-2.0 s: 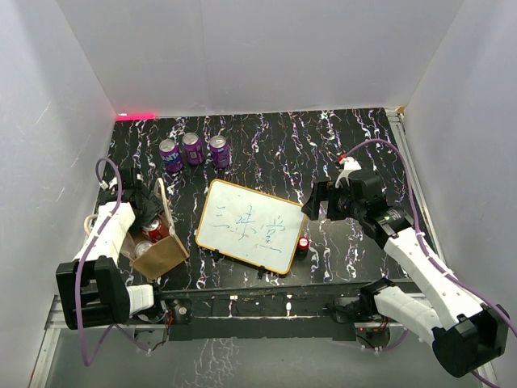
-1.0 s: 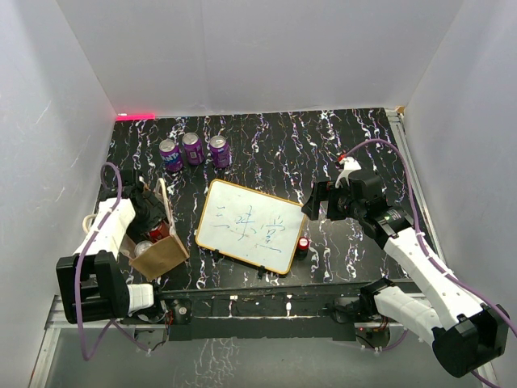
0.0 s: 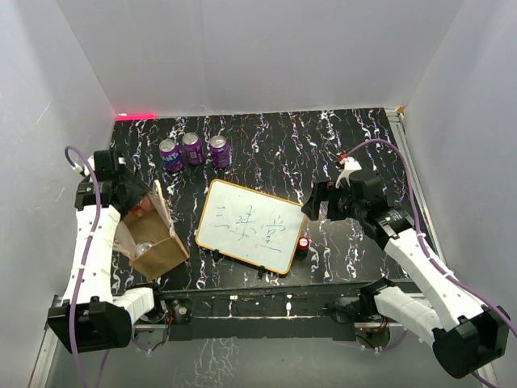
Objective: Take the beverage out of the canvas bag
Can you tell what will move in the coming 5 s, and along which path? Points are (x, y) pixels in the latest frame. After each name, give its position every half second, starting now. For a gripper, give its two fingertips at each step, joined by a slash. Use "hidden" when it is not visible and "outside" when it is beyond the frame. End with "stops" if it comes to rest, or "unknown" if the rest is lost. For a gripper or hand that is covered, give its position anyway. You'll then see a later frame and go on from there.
red soda can: (137, 205) (140, 160) (178, 166) (186, 170) (188, 175) stops
robot's left gripper: (127, 210)/(143, 194) (134, 146)/(151, 133) (187, 162)/(204, 154) (179, 173)/(196, 166) (182, 178)/(199, 171) (179, 176)/(201, 167) (165, 156)/(189, 146) (130, 202)/(153, 183) (117, 227)/(140, 201) (103, 215)/(124, 188) (127, 239)/(142, 217)
robot's right gripper: (303, 208)/(329, 205) (303, 207)/(329, 205) (304, 207)/(330, 204) (308, 200)/(336, 197) (310, 202)/(338, 199) (309, 203)/(336, 198) (304, 206)/(331, 202) stops

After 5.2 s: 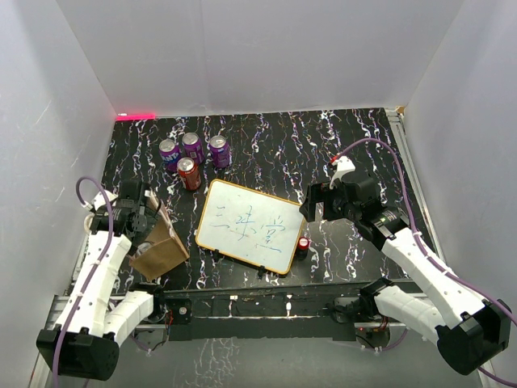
red soda can: (146, 255) (146, 255) (146, 255) (146, 255) hidden hidden (137, 221) hidden hidden (157, 179) (161, 189)
robot's left gripper: (134, 245)/(150, 224) (137, 255)/(154, 230) (131, 259)/(150, 232) (139, 265)/(157, 238) (142, 264)/(157, 239) (145, 263)/(156, 244) (135, 241)/(146, 221) (104, 199)/(120, 179) (114, 154)/(135, 140) (143, 187)/(160, 175) (152, 190)/(168, 180)

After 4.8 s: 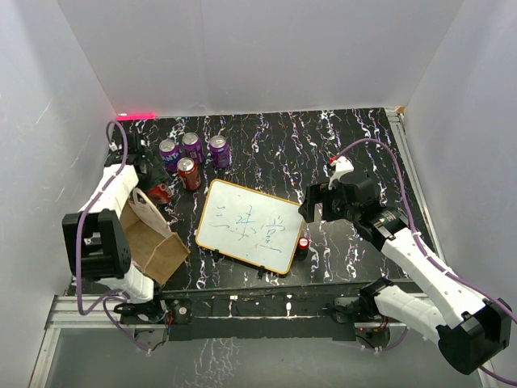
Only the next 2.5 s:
robot's left gripper: (148, 193)/(164, 182) (153, 188)/(169, 178) (150, 188)/(172, 177) (161, 150)/(185, 140) (198, 125)/(221, 129) (147, 112)/(181, 127)
robot's right gripper: (300, 209)/(327, 203) (301, 209)/(327, 203) (300, 209)/(327, 203) (301, 209)/(328, 203) (317, 184)/(349, 178) (345, 148)/(382, 138)

